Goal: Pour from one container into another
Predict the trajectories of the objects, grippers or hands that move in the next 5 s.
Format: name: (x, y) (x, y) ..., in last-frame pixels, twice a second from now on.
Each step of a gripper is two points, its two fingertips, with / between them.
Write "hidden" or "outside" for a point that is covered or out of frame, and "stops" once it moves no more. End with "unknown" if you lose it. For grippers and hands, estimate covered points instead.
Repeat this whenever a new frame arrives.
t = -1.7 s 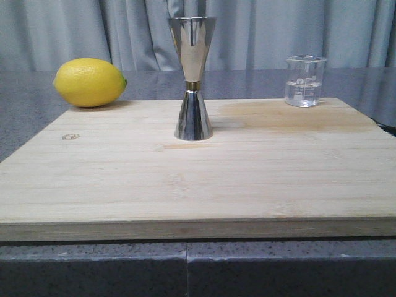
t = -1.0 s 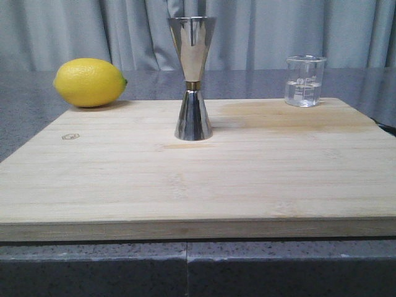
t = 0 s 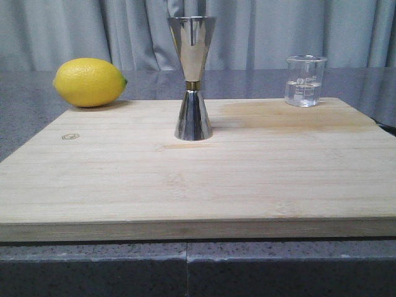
robot's left gripper: outside outside outside outside outside outside (65, 26)/(71, 21) (158, 87)/(164, 93) (192, 86)/(199, 93) (194, 86)/(200, 92) (206, 101)/(212, 107)

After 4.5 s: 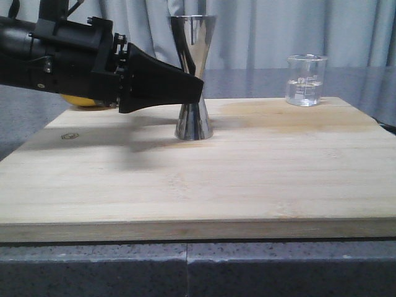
steel double-cone jigger: (193, 79) (193, 79) (193, 79) (194, 78) (194, 70) (193, 37) (204, 25) (212, 25) stops
robot's left gripper: (194, 86)/(200, 92) (206, 101)/(212, 107) (213, 93)/(218, 97) (214, 92)/(217, 95) (215, 90)/(217, 92) (213, 41)/(216, 41) (229, 20)/(232, 19) (238, 22)/(241, 20) stops
robot's right gripper: outside outside outside outside outside outside (363, 52)/(390, 49) (325, 65)/(365, 60) (304, 84)/(341, 79) (293, 97)/(328, 92) (284, 85)/(316, 80)

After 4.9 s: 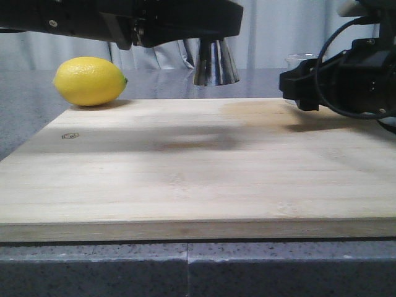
small glass beaker: (303, 80) (297, 80) (299, 80) (300, 80) (301, 80) (300, 80) (298, 76) (304, 45) (319, 1) hidden hidden
robot's right gripper: (286, 83)/(319, 79) (278, 84)/(310, 79) (284, 83)/(316, 78) (284, 83)/(316, 78) (284, 83)/(311, 79) (284, 83)/(308, 79) (280, 83)/(305, 78) (290, 47)/(316, 41) outside outside outside

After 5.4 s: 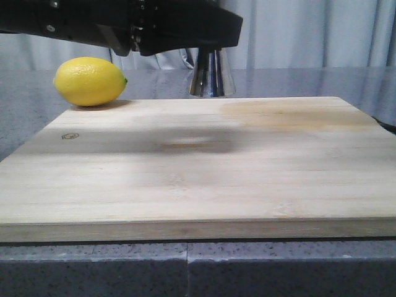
steel double-cone jigger: (212, 36) (214, 38) (216, 41) (217, 42) (217, 43) (217, 43) (217, 43) (217, 43) (217, 41) (217, 39) (216, 37)
robot's left gripper: (238, 31)/(240, 30) (237, 36)/(240, 36) (243, 37)/(246, 37) (243, 37)/(246, 37) (243, 38)/(246, 38) (243, 38)/(246, 38) (243, 38)/(246, 38) (243, 38)/(246, 38) (243, 38)/(246, 38) (243, 34)/(246, 33) (242, 34)/(245, 33)

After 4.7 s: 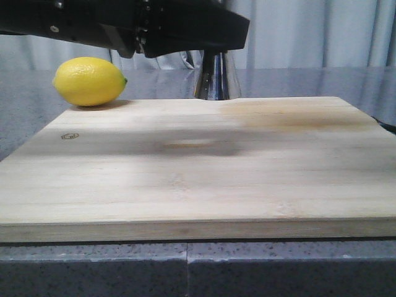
steel double-cone jigger: (217, 38) (216, 36) (215, 35) (210, 32) (204, 31) (205, 33) stops
robot's left gripper: (243, 34)/(246, 33) (242, 32)/(245, 31) (242, 32)/(245, 31) (236, 27)/(239, 26) (231, 28)/(233, 27) (230, 31)/(233, 30) stops

